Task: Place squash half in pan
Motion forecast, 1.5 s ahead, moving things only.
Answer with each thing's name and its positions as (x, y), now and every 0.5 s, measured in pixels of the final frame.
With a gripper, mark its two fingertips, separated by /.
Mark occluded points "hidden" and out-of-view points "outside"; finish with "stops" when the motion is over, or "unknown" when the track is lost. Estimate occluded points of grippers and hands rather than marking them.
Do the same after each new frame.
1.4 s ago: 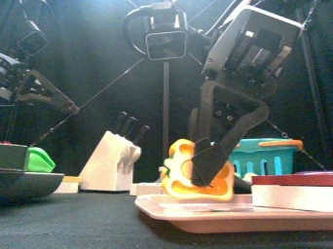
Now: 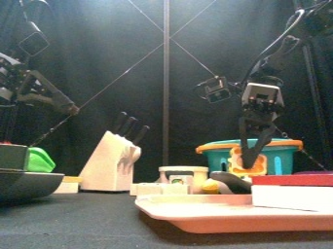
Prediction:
yellow toy squash half: (247, 163) (251, 173) hidden hidden
right gripper: (248, 168)/(245, 166) (252, 176)/(249, 174) (253, 178)/(249, 176) (244, 167)/(239, 164)

